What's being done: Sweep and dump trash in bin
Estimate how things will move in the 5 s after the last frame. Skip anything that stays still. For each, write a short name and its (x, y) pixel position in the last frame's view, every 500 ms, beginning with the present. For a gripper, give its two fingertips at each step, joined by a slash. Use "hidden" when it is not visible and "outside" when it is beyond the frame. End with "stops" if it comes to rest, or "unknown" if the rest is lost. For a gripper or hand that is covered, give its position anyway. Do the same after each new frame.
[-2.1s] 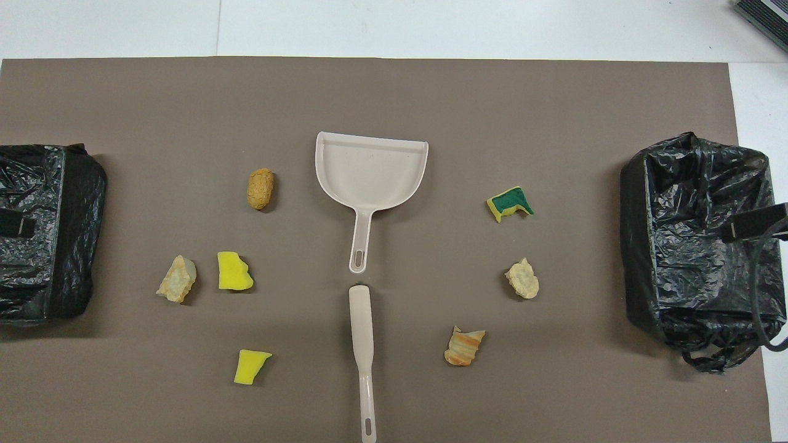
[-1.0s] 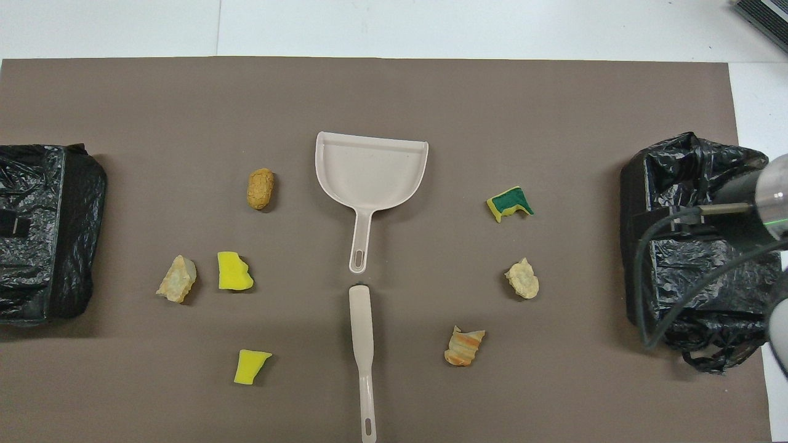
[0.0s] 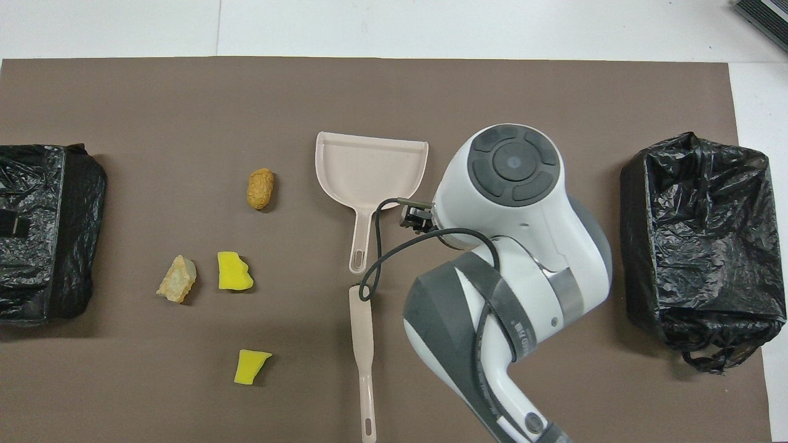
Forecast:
beige dustpan: (369, 185) (369, 185) (369, 185) (369, 185) (369, 180) (376, 159) (401, 144) (451, 169) (480, 207) (487, 235) (492, 256)
robot's left gripper: (17, 228)/outside (17, 228)/outside (17, 228)/outside (17, 228)/outside (17, 228)/outside (31, 229)/outside (128, 269)/(53, 254) (281, 368)/(220, 355) (351, 383)/(299, 379) (379, 387)/(334, 385) (373, 392)/(353, 392)
robot's right gripper: (474, 242)/(420, 228) (409, 247)/(362, 232) (391, 242)/(346, 232) (381, 244)/(352, 243) (375, 242)/(360, 242) (377, 228)/(362, 228) (427, 205)/(410, 209) (504, 222)/(489, 231) (551, 226)/(543, 240) (565, 225)/(566, 241) (567, 233)/(570, 250)

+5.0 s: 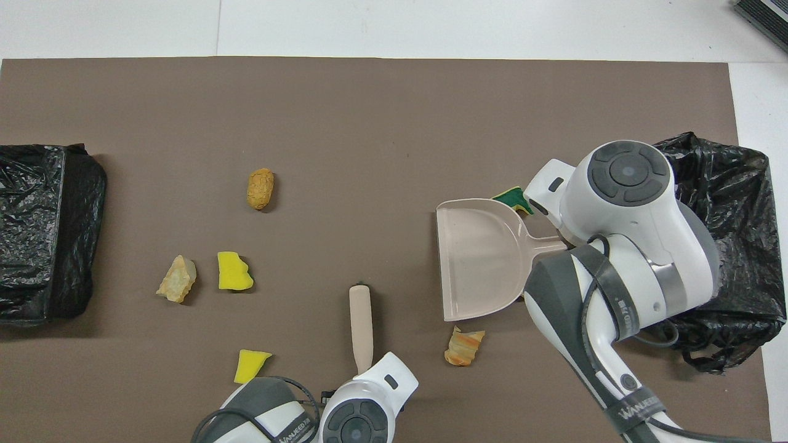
beige dustpan: (492, 256) (491, 260) (491, 260) (475, 263) (425, 263) (394, 256) (384, 257) (379, 257) stops
beige hand brush: (363, 361) (360, 357) (320, 307) (261, 228) (231, 177) (216, 166) (209, 188) (198, 229) (173, 251) (136, 254) (118, 289)
golden brown oval nugget: (260, 188) (260, 188) (260, 188) (260, 188) (260, 188) (259, 192) (257, 211) (250, 251) (246, 269) stops
blocky yellow sponge piece: (234, 272) (234, 272) (234, 272) hidden (234, 272) (234, 272) (234, 272) (228, 287) (225, 297) stops
robot's left gripper: (374, 392)/(353, 392) (365, 388)/(352, 388) (325, 340)/(312, 339) (256, 262)/(244, 256) (205, 202)/(196, 191) (180, 172)/(178, 160) (179, 183)/(177, 171) (160, 246)/(159, 234) (126, 265)/(123, 251) (102, 291)/(92, 281) (110, 323)/(95, 320)
robot's right gripper: (568, 233)/(570, 250) (566, 234)/(570, 250) (566, 235)/(569, 251) (553, 238)/(557, 254) (492, 245)/(493, 262) (456, 248)/(455, 264) (448, 251)/(448, 266) stops

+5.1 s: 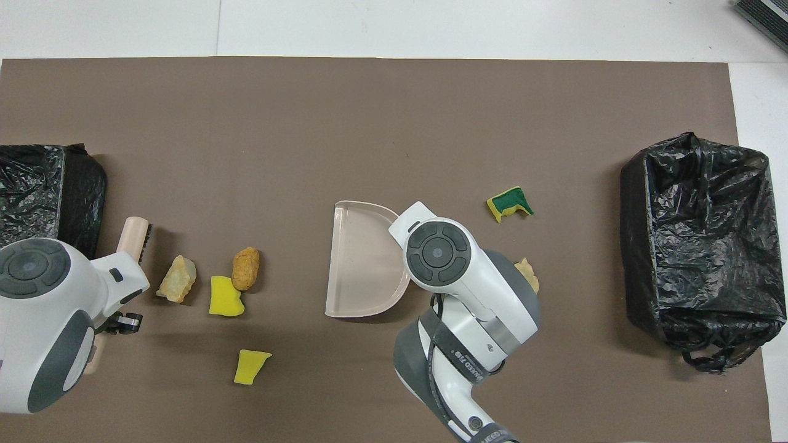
beige dustpan: (378, 260) (378, 260) (378, 260) (378, 260) (378, 260) (378, 260) (378, 262) (382, 270) (387, 283) (391, 288) (393, 291)
beige hand brush: (116, 293) (137, 313) (202, 314) (268, 305) (316, 296) (311, 323) (260, 389) (232, 419) (234, 421) (244, 399) (266, 352)
golden brown oval nugget: (246, 268) (246, 268) (270, 270) (316, 251) (355, 220) (355, 219) (355, 220) (354, 231) (354, 245) (356, 252) (359, 254)
bread chunk with striped crust: (177, 279) (177, 279) (227, 271) (288, 260) (336, 249) (362, 253) (362, 254) (365, 265) (370, 278) (374, 285) (375, 287)
blocky yellow sponge piece: (225, 297) (225, 297) (249, 300) (300, 299) (350, 295) (361, 298) (361, 299) (369, 309) (378, 322) (383, 329) (385, 332)
robot's left gripper: (111, 326)/(95, 324) (139, 345)/(124, 346) (213, 342)/(199, 344) (279, 338)/(266, 340) (335, 320)/(322, 322) (325, 353)/(311, 356) (275, 423)/(261, 430) outside outside (273, 416)/(263, 427) (291, 370)/(282, 380)
robot's right gripper: (448, 254)/(447, 269) (448, 254)/(447, 269) (448, 255)/(448, 270) (448, 255)/(448, 270) (448, 255)/(448, 270) (448, 255)/(448, 270) (449, 256)/(448, 271) (451, 255)/(453, 271) (455, 259)/(459, 275) (458, 264)/(462, 279) (461, 267)/(464, 282)

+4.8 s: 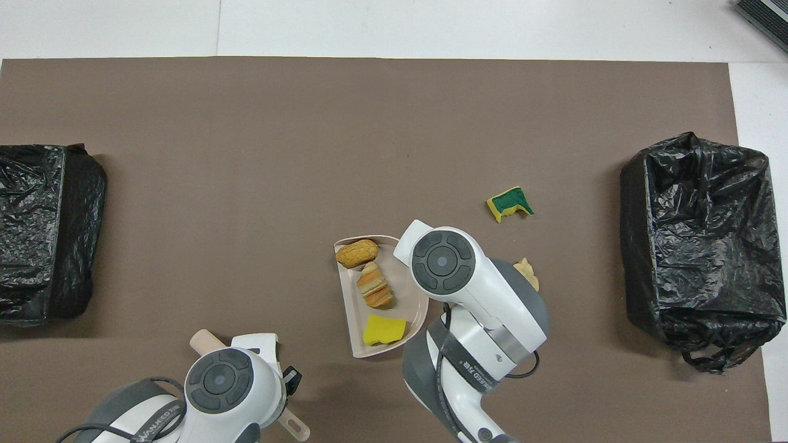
beige dustpan: (392, 289) (394, 293) (393, 291) (393, 290) (395, 289) (402, 285) (424, 274) (474, 249) (567, 227) (668, 221) (750, 235)
beige hand brush: (249, 384) (285, 318) (291, 311) (310, 316) (342, 324) (346, 324) (320, 320) (305, 320) (330, 329) (364, 369) (369, 382)
golden brown oval nugget: (357, 252) (361, 256) (363, 252) (370, 251) (384, 257) (400, 258) (422, 246) (476, 219) (565, 198) (667, 190) (740, 202)
bread chunk with striped crust: (374, 285) (377, 289) (378, 286) (382, 285) (397, 289) (416, 288) (436, 276) (488, 254) (579, 234) (679, 229) (752, 240)
blocky yellow sponge piece: (384, 330) (387, 333) (385, 330) (384, 329) (389, 325) (400, 318) (417, 307) (466, 284) (558, 265) (654, 258) (723, 269)
tapered yellow sponge piece: hidden (307, 281) (320, 274) (344, 279) (375, 288) (392, 286) (408, 273) (459, 247) (548, 227) (647, 219) (716, 231)
robot's left gripper: (281, 399)/(271, 410) (311, 337)/(300, 346) (312, 343)/(300, 343) (298, 341)/(285, 339) (354, 364)/(341, 361) (349, 360)/(335, 358) (321, 354)/(307, 352) (309, 352)/(294, 352) (332, 352)/(318, 353) (377, 407)/(363, 407) (373, 416)/(360, 416)
robot's right gripper: (459, 265)/(463, 280) (463, 269)/(466, 284) (465, 270)/(467, 286) (466, 271)/(468, 287) (467, 272)/(468, 288) (471, 272)/(473, 287) (496, 259)/(498, 275) (560, 241)/(560, 259) (661, 218)/(662, 236) (777, 215)/(776, 233) outside

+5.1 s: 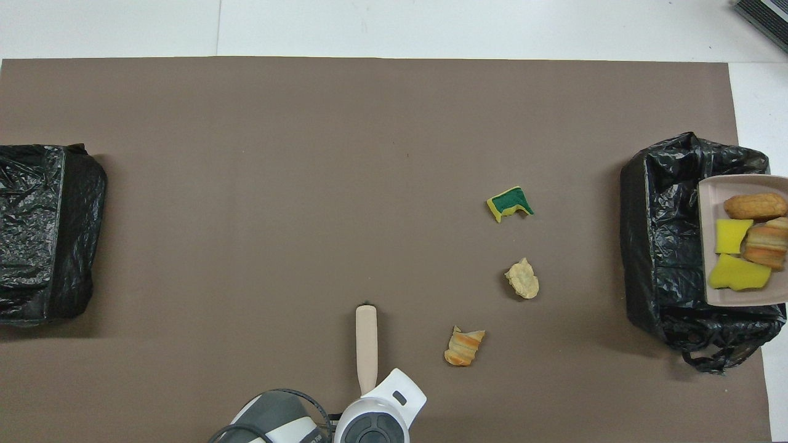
beige dustpan: (770, 240) (787, 252) (781, 240) (721, 225) (636, 212) (570, 206) (509, 212) (435, 221) (384, 215) (370, 209) (362, 214)
golden brown oval nugget: (756, 206) (667, 229) (666, 234) hidden (666, 236) hidden (666, 236) stops
bread chunk with striped crust: (768, 244) (707, 260) hidden hidden hidden hidden (720, 253) stops
blocky yellow sponge piece: (739, 273) (694, 298) (693, 297) (693, 297) (693, 297) hidden (693, 297) stops
tapered yellow sponge piece: (731, 235) (681, 252) (688, 247) hidden (689, 246) hidden (689, 246) stops
robot's left gripper: (374, 414)/(361, 415) (378, 408)/(352, 409) (367, 356)/(318, 358) (282, 291)/(228, 289) (172, 241)/(108, 236) (83, 224)/(8, 211) (67, 194)/outside (65, 194)/outside (43, 198)/outside stops
robot's right gripper: outside outside outside outside (744, 230)/(738, 249) (641, 256)/(628, 270) (551, 285)/(534, 290) (455, 289)/(437, 290) (381, 278)/(365, 277) (376, 272)/(361, 271) (372, 295)/(330, 301)

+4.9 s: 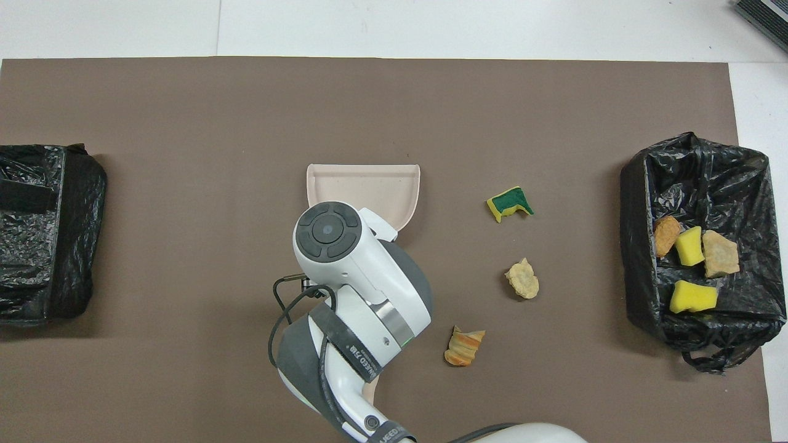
beige hand brush: (369, 378) (369, 378) (369, 378) (369, 378) (373, 382) (408, 361) (470, 325) (528, 292) (562, 277) stops
robot's left gripper: (45, 199)/outside (39, 199)/outside (43, 212)/outside (50, 222)/outside (45, 222)/outside (42, 222)/outside (59, 220)/outside (162, 235)/(94, 220) (309, 260)/(250, 252) (381, 282)/(332, 277) (384, 277)/(340, 274)
robot's right gripper: (369, 287)/(334, 291) (384, 351)/(335, 354) (388, 420)/(342, 412) (388, 422)/(351, 414) (374, 419)/(361, 417) (404, 403)/(390, 401) (494, 360)/(479, 360) (553, 327)/(537, 328) (581, 315)/(566, 316) stops

